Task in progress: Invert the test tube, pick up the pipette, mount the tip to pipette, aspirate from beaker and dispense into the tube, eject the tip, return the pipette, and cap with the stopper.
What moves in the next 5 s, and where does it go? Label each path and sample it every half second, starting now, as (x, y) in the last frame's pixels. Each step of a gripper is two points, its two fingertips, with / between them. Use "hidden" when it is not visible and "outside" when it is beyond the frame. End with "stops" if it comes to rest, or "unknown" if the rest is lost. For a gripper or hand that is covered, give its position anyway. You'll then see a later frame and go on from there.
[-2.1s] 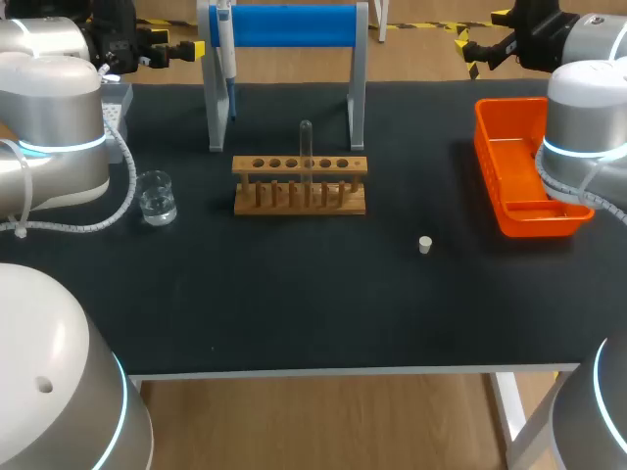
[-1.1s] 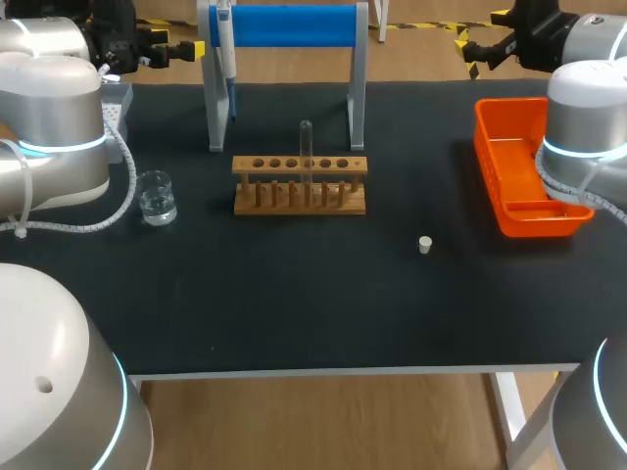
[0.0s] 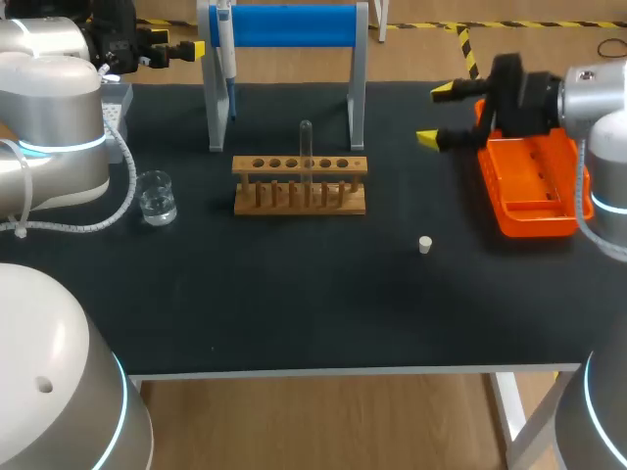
robot's left gripper: (169, 35)/(201, 45) (169, 35)/(201, 45) (169, 35)/(201, 45) (169, 35)/(201, 45) (178, 37)/(209, 49) (213, 76)/(237, 103) (216, 111)/(235, 142) (218, 119)/(238, 150) stops
robot's right gripper: (415, 135)/(427, 99) (399, 158)/(407, 118) (380, 169)/(390, 130) (369, 170)/(381, 131) (369, 170)/(381, 131) (369, 171)/(381, 131) (369, 170)/(381, 131) (369, 170)/(381, 131) (363, 173)/(373, 133) (345, 165)/(347, 125) (324, 161)/(320, 125)

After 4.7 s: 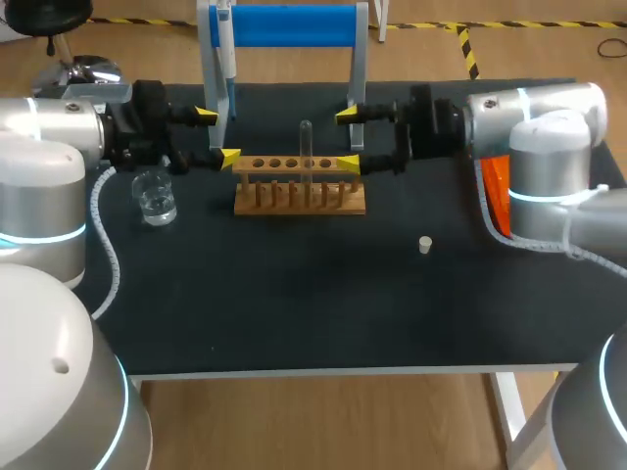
robot's right gripper: (335, 161)/(334, 122) (320, 160)/(315, 124) (308, 156)/(303, 131) (302, 153)/(298, 134) (298, 153)/(295, 136) (295, 151)/(292, 135) (295, 148)/(293, 139) (295, 150)/(292, 135) (294, 147)/(292, 136) (293, 143)/(292, 136) (292, 135)/(291, 128)

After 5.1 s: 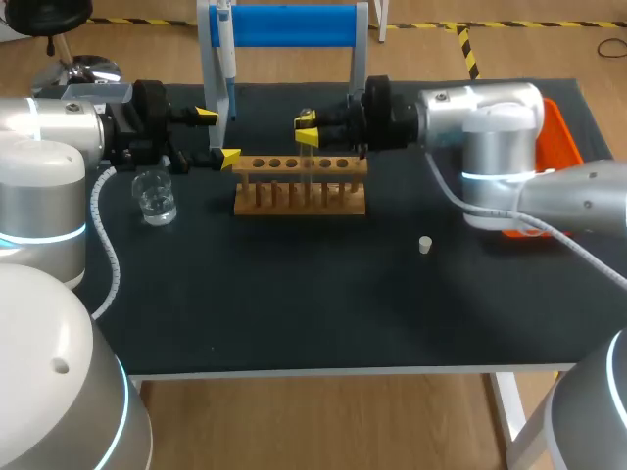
clear glass test tube: (307, 151) (308, 143) (311, 139) (315, 135) (321, 134) (329, 137) (336, 141) (340, 145) stops
robot's right gripper: (292, 134)/(291, 127) (293, 124)/(292, 116) (293, 109)/(292, 101) (300, 106)/(299, 98) (307, 104)/(307, 99) (319, 101)/(319, 101) (318, 98)/(319, 104) (321, 104)/(321, 112) (324, 109)/(324, 117) stops

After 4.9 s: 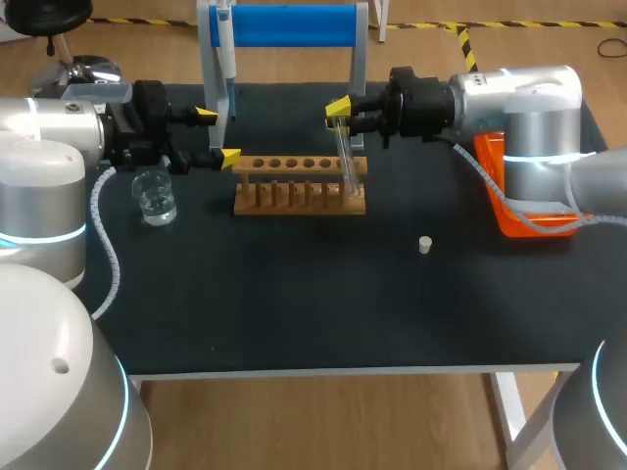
robot's left gripper: (219, 119)/(238, 150) (252, 112)/(265, 158) (251, 116)/(258, 171) (279, 108)/(281, 165) (302, 122)/(298, 173) (344, 137)/(339, 179) (355, 145)/(351, 185) (363, 147)/(357, 182) (364, 152)/(360, 180) (364, 158)/(361, 176) (364, 165)/(362, 174)

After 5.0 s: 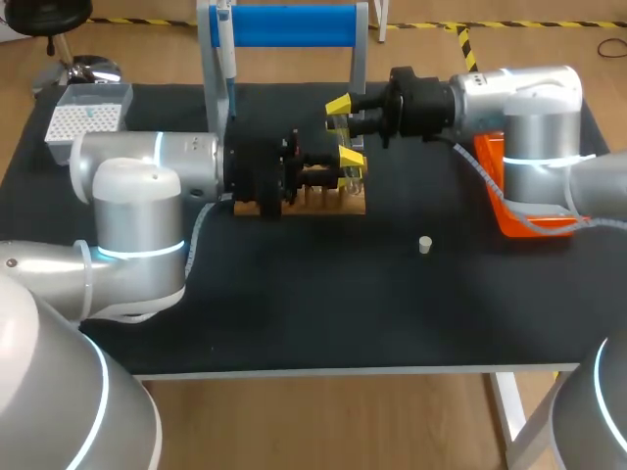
robot's right gripper: (323, 112)/(323, 123) (323, 97)/(322, 136) (349, 105)/(349, 132) (377, 122)/(381, 132) (379, 147)/(388, 138) (378, 150)/(389, 141) (374, 172)/(387, 155) (367, 188)/(379, 164) (357, 193)/(372, 167) (351, 199)/(367, 171) (348, 202)/(365, 174)

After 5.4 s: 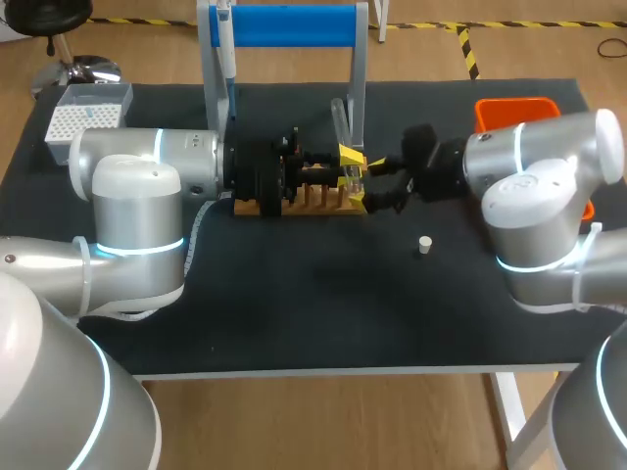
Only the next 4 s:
clear glass test tube: (346, 146) (346, 146) (346, 146) (344, 148) (339, 145) (336, 138) (337, 132) (334, 130) (327, 129)
robot's left gripper: (364, 164)/(362, 173) (364, 164)/(362, 173) (364, 164)/(362, 173) (364, 164)/(362, 173) (353, 146)/(352, 158) (353, 122)/(353, 134) (356, 115)/(355, 127) (354, 111)/(354, 123) (342, 105)/(343, 116)

